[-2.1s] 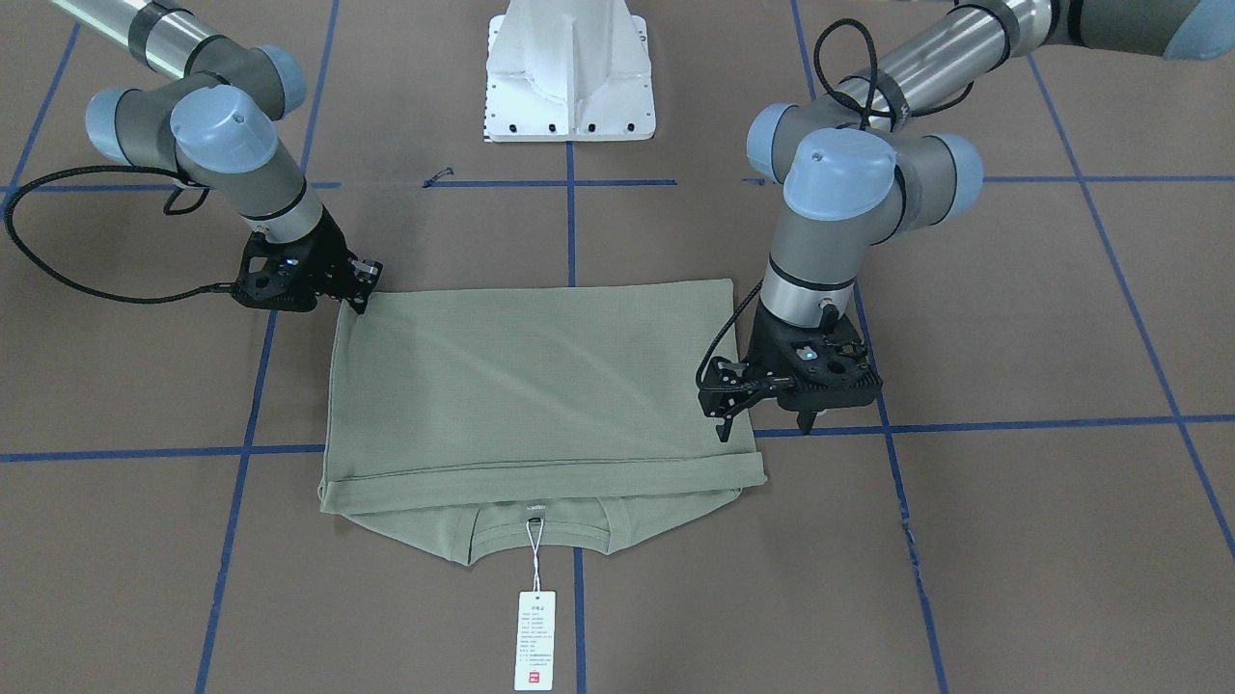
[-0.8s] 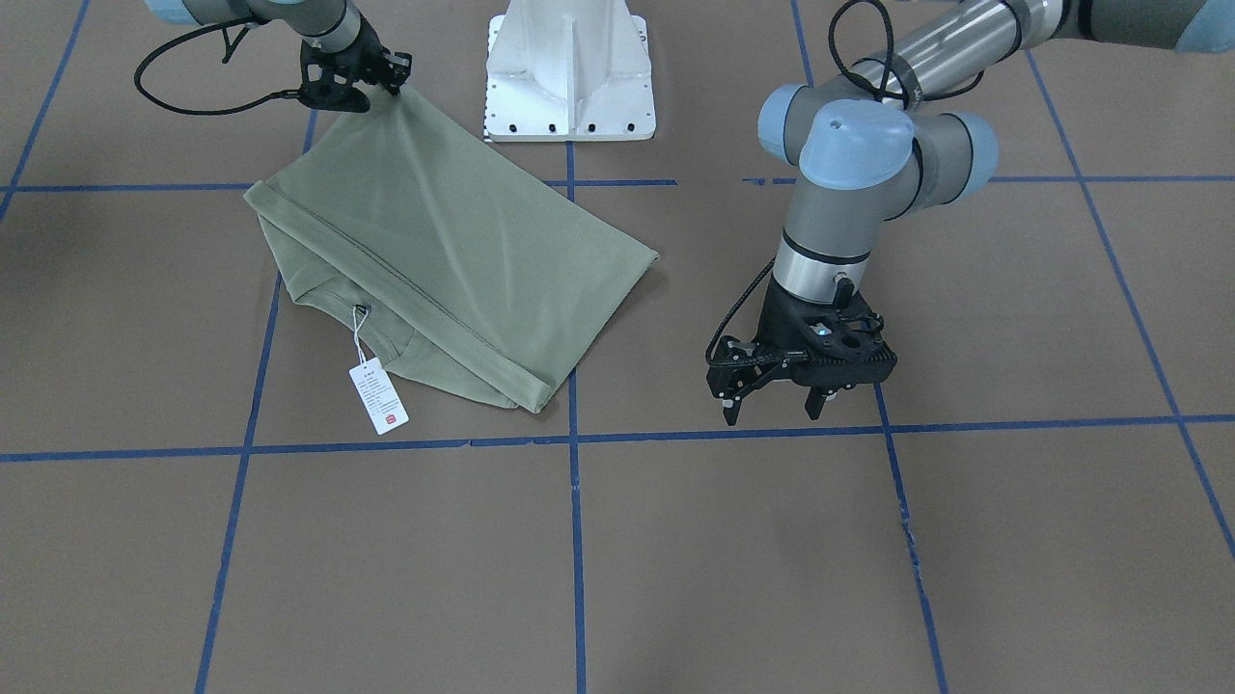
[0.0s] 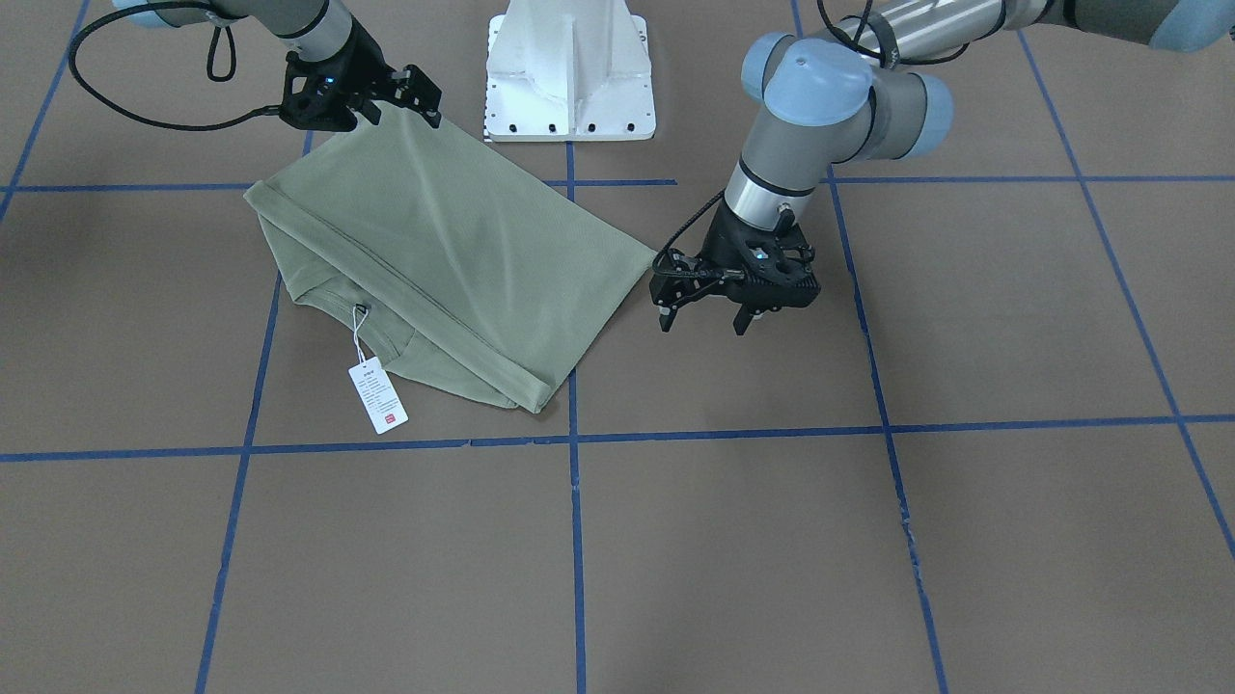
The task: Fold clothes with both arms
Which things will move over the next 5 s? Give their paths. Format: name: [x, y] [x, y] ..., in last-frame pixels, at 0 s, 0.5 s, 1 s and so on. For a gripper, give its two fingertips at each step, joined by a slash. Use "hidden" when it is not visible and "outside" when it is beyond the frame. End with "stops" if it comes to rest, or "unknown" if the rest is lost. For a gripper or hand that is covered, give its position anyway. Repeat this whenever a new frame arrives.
green folded shirt with white tag: [438, 256] [438, 256] [438, 256] [438, 256] [438, 256] [459, 276] [494, 309] [528, 342] [554, 382] [552, 418] [553, 431]
robot's left gripper: [725, 326]/[658, 322] [686, 281]/[629, 277] [665, 258]/[613, 258] [655, 258]/[612, 259] [647, 263]/[622, 263] [641, 264]/[637, 264] [680, 314]/[676, 314] [729, 409]/[725, 410] [709, 504]/[704, 505] [674, 576]/[669, 577] [682, 606]/[665, 607]
robot's right gripper: [437, 130]/[382, 128] [440, 144]/[385, 146] [442, 147]/[387, 148] [440, 148]/[385, 150] [438, 149]/[383, 150] [437, 149]/[382, 150] [434, 151]/[379, 153] stops

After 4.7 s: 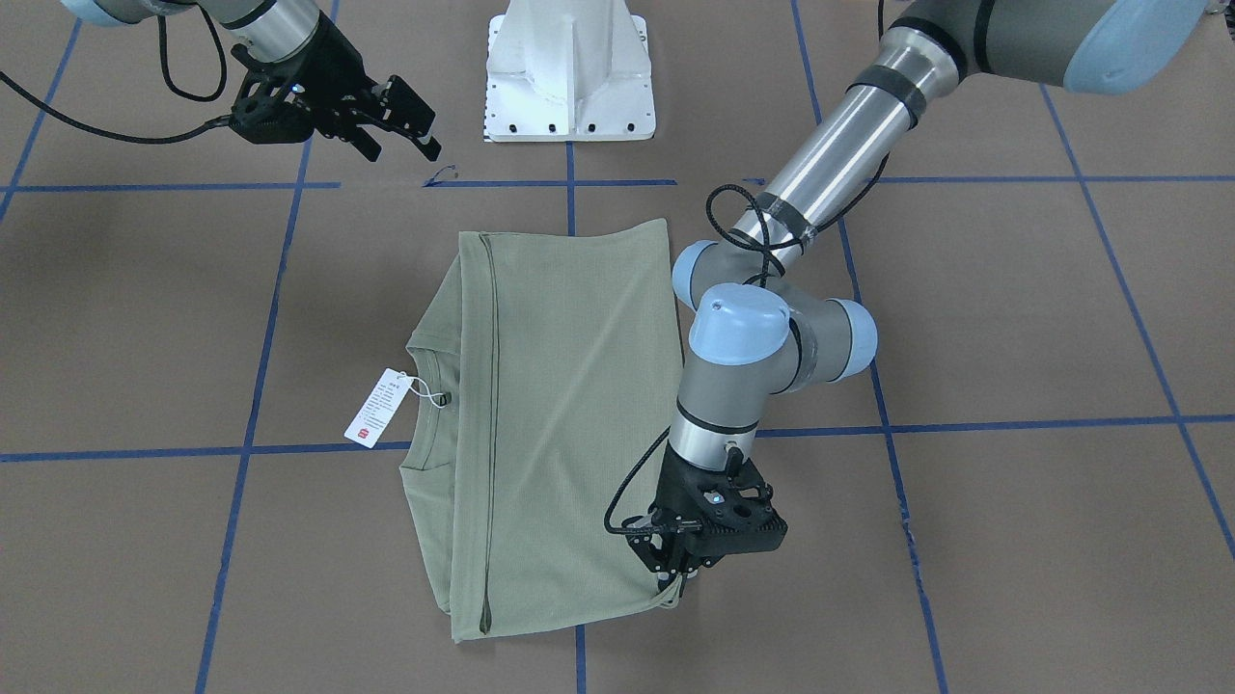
robot's left gripper: [670, 592]/[665, 592] [699, 610]/[660, 613] [767, 623]/[685, 621] [798, 511]/[720, 503] [785, 393]/[707, 381] [793, 365]/[717, 352] stops
robot's right gripper: [436, 156]/[380, 157] [434, 163]/[379, 164] [433, 182]/[375, 185] [475, 216]/[407, 222] [502, 246]/[436, 261] [512, 248]/[454, 268] [505, 251]/[461, 272] [500, 250]/[465, 268] [495, 251]/[476, 262] [492, 252]/[480, 259] [483, 257]/[482, 258]

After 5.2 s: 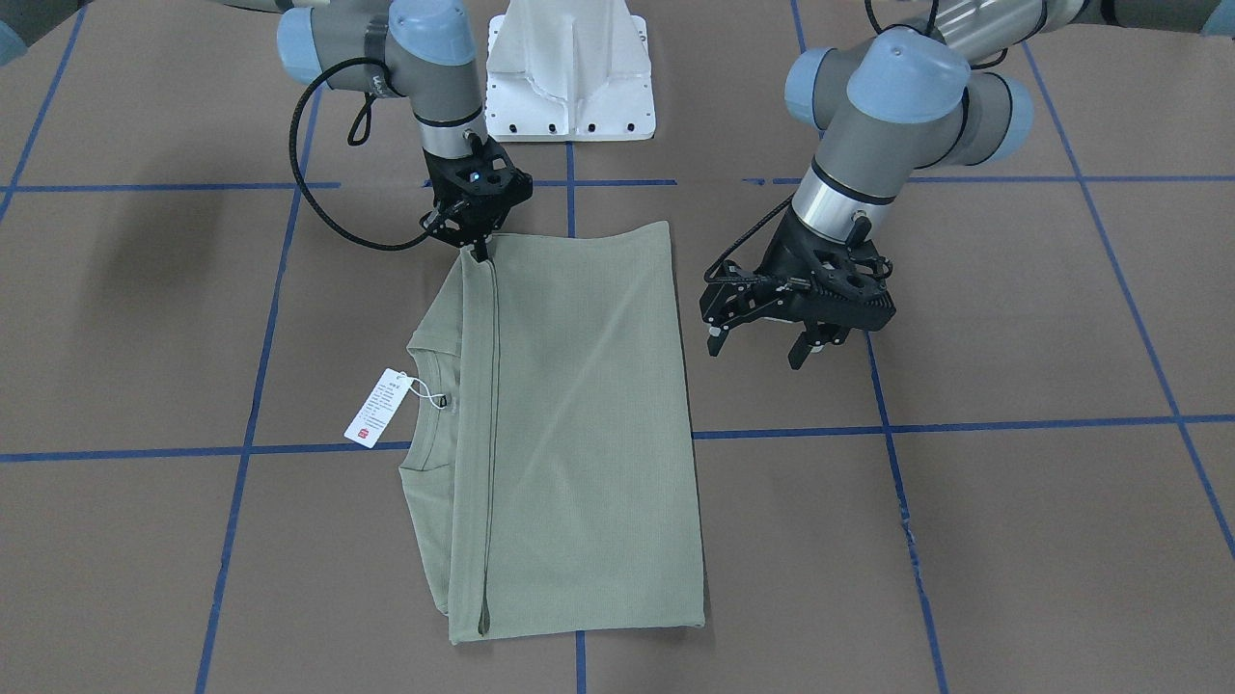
robot's right gripper: [478, 261]/[477, 261] [451, 263]/[450, 263] [429, 252]/[428, 252] [435, 254]/[408, 260] [437, 288]/[367, 300] [459, 383]/[384, 391] [476, 442]/[400, 451] [478, 446]/[405, 458] [482, 433]/[411, 446] [474, 434]/[403, 447] [462, 441]/[389, 454]

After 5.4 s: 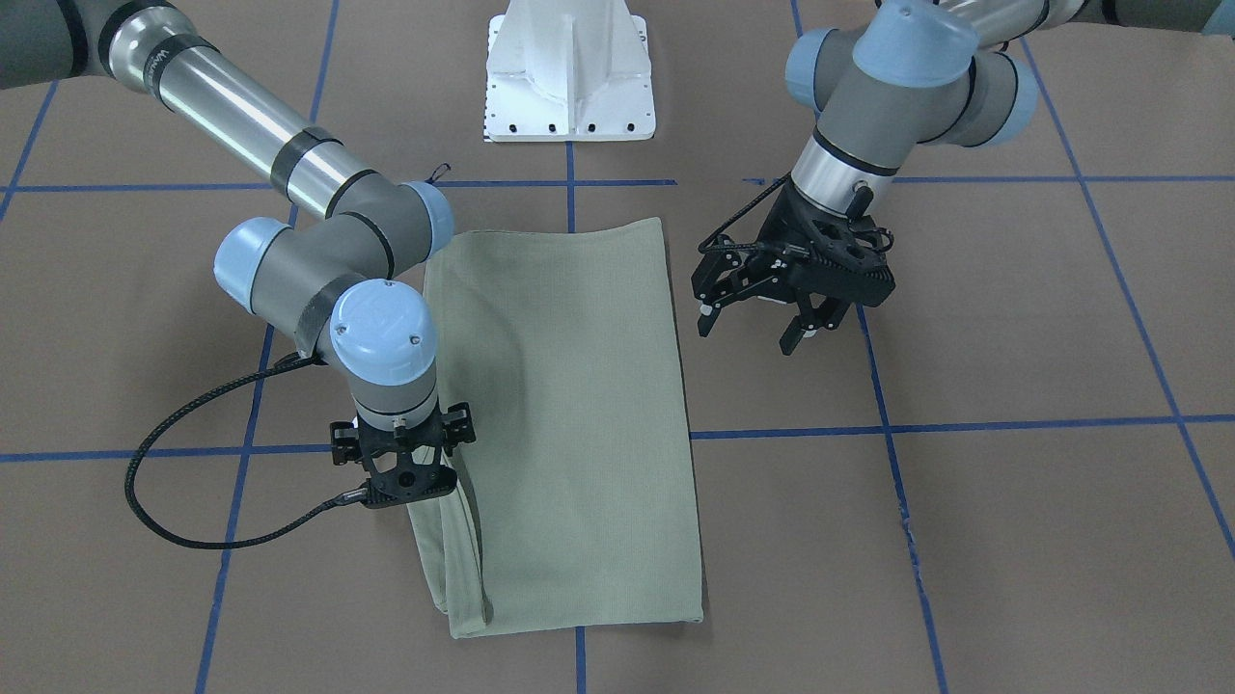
robot's left gripper: [779, 353]/[704, 335] [779, 353]/[703, 335] [783, 354]/[707, 337] [787, 357]/[712, 340] [789, 356]/[714, 340] [788, 354]/[713, 338] [789, 355]/[714, 338] [761, 326]/[691, 312] [688, 270]/[627, 270] [657, 218]/[604, 233] [661, 209]/[612, 227]
robot's right gripper: [446, 451]/[371, 464] [412, 462]/[336, 477] [423, 478]/[344, 493] [444, 527]/[365, 544] [458, 536]/[380, 553] [429, 559]/[349, 575] [392, 592]/[306, 606] [419, 511]/[331, 525] [367, 380]/[285, 390] [335, 306]/[258, 312] [342, 296]/[267, 301]

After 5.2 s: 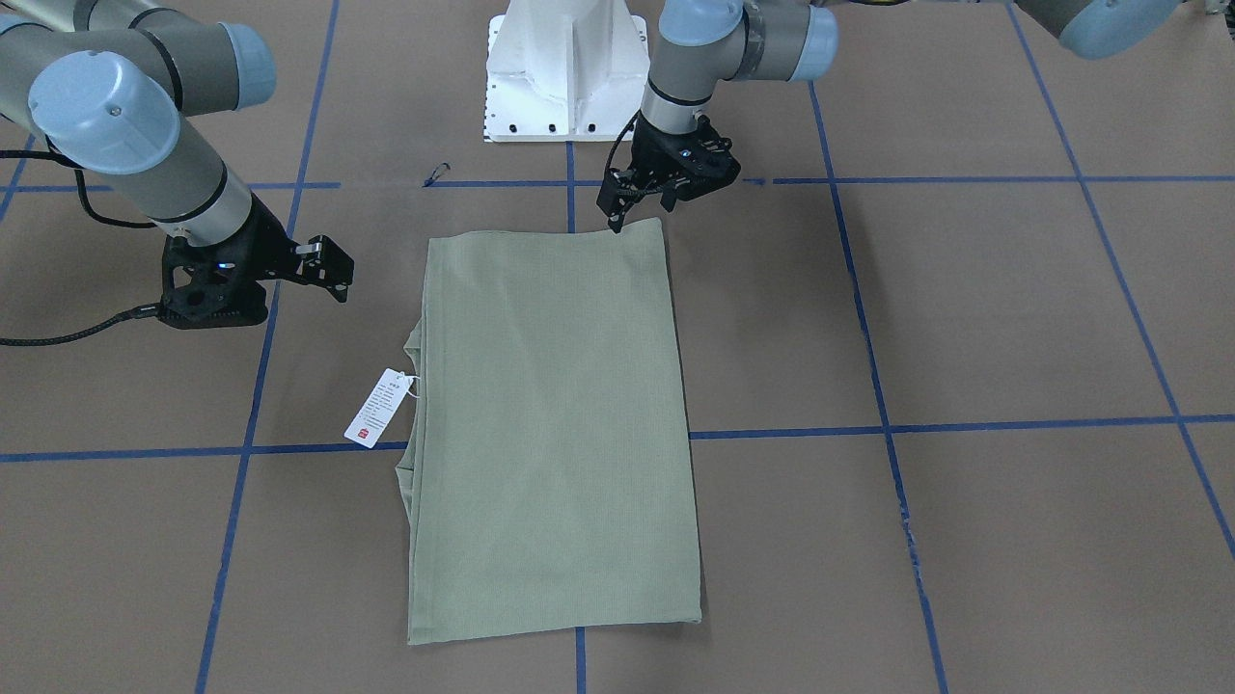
robot's left gripper: [667, 216]/[619, 235] [671, 223]/[626, 242] [664, 231]/[632, 244] [661, 233]/[635, 244] [659, 234]/[634, 244] [653, 237]/[639, 243] [641, 233]/[638, 235] [631, 227]/[628, 228] stops
robot's right gripper: [343, 296]/[268, 301] [344, 296]/[269, 301] [343, 297]/[269, 302] [345, 296]/[270, 301] [343, 296]/[269, 301] [343, 296]/[269, 301] [348, 293]/[274, 295] [402, 264]/[336, 251] [437, 251]/[382, 229] [459, 247]/[408, 224] [476, 255]/[425, 230]

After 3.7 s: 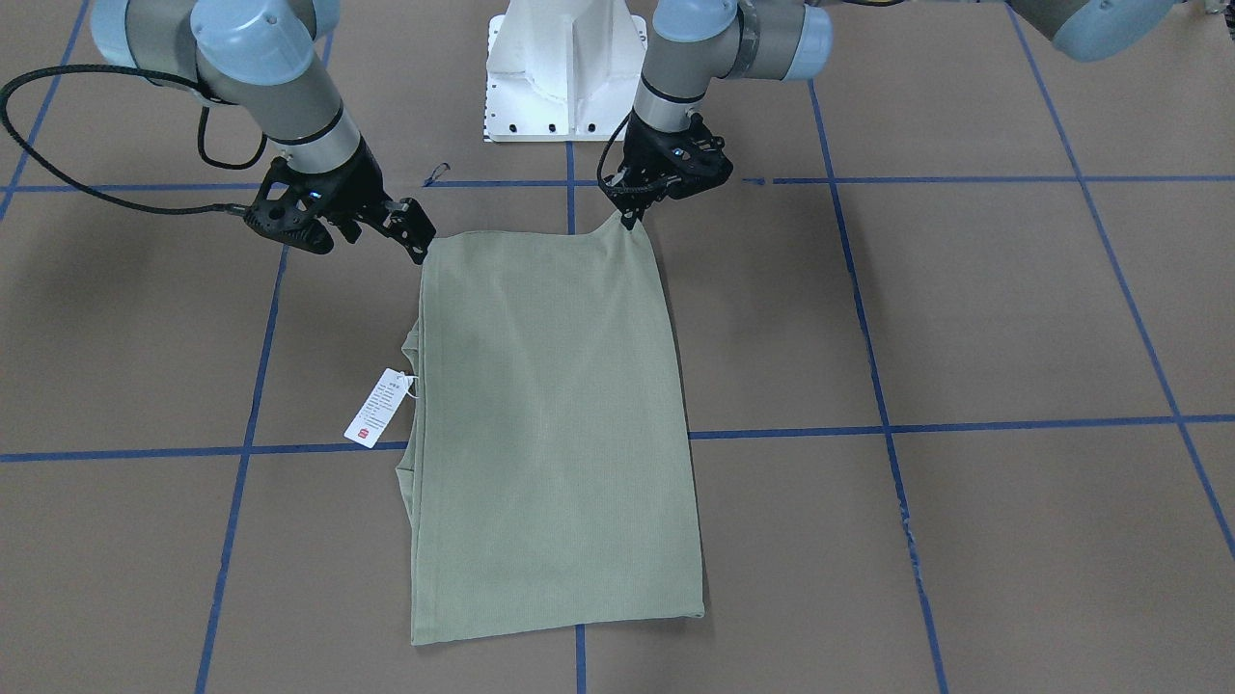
robot's right gripper: [422, 258]/[362, 239] [447, 245]/[395, 222] [468, 254]/[417, 230] [479, 252]/[428, 228] [488, 247]/[437, 223] [495, 253]/[444, 229] [490, 258]/[440, 233] [487, 258]/[438, 234] [482, 257]/[442, 237] [476, 248]/[461, 241] [469, 246]/[467, 245]

